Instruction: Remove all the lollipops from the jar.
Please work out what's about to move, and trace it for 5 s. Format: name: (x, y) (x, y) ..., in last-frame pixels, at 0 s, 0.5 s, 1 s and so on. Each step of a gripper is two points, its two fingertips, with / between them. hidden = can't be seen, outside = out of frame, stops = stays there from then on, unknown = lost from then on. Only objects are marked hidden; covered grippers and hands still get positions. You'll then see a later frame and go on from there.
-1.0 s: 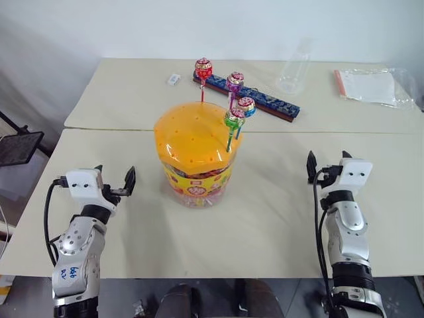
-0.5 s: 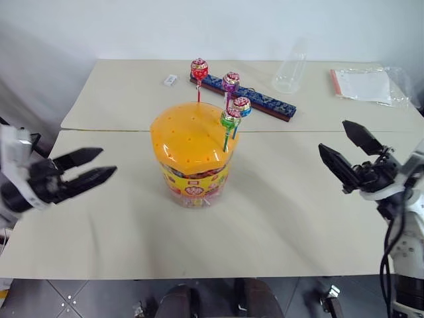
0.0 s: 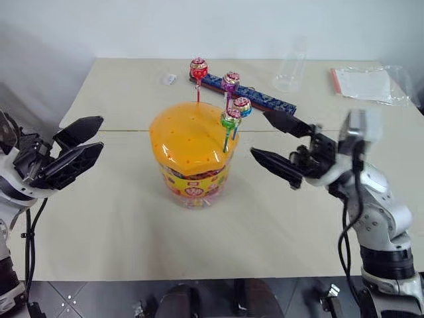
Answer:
blue lollipop: (240, 115) (238, 115) (238, 111) (299, 161) (331, 194) (308, 185) (297, 181) (296, 180) (295, 179) (293, 178) (299, 181)
green lollipop: (229, 127) (228, 127) (231, 128) (229, 126) (232, 125) (237, 126) (252, 134) (294, 157) (336, 180) (314, 173) (320, 175)
purple lollipop: (230, 89) (228, 89) (230, 89) (228, 88) (231, 88) (236, 88) (234, 88) (232, 88) (229, 88) (227, 88) (241, 84)
left gripper: (103, 118)/(104, 144) (115, 127)/(115, 155) (116, 127)/(114, 158) (132, 145)/(131, 183) (139, 155)/(138, 195) (121, 145)/(119, 178) (121, 144)/(118, 177) (135, 152)/(130, 189) (148, 160)/(143, 202) (126, 139)/(123, 175) (119, 138)/(118, 165)
right gripper: (250, 148)/(263, 113) (232, 138)/(244, 113) (232, 131)/(236, 124) (296, 172)/(299, 167) (323, 198)/(326, 191) (264, 168)/(266, 151) (243, 156)/(247, 138) (289, 174)/(294, 160) (334, 192)/(340, 182) (299, 151)/(310, 128) (233, 103)/(240, 83)

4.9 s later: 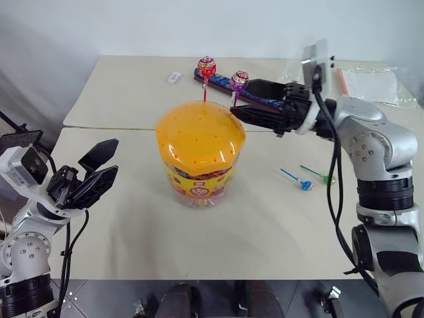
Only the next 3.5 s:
blue lollipop: (299, 182) (297, 180) (298, 180) (292, 177) (295, 180) stops
green lollipop: (321, 176) (318, 175) (320, 175) (313, 172) stops
purple lollipop: (238, 88) (254, 66) (358, 170) (347, 185) hidden hidden hidden (349, 187)
red lollipop: (206, 75) (202, 74) (205, 76) (194, 77) (200, 76) (197, 74) (251, 99) (326, 170)
left gripper: (119, 140)/(118, 166) (119, 133)/(119, 161) (153, 159)/(148, 201) (135, 142)/(133, 180) (118, 130)/(120, 159) (117, 128)/(120, 156) (134, 139)/(134, 172) (153, 157)/(151, 197)
right gripper: (230, 109)/(238, 85) (243, 79)/(246, 76) (358, 175)/(361, 172) (316, 165)/(326, 145) (220, 111)/(229, 90) (191, 89)/(196, 82) (246, 110)/(250, 106) (325, 177)/(329, 171)

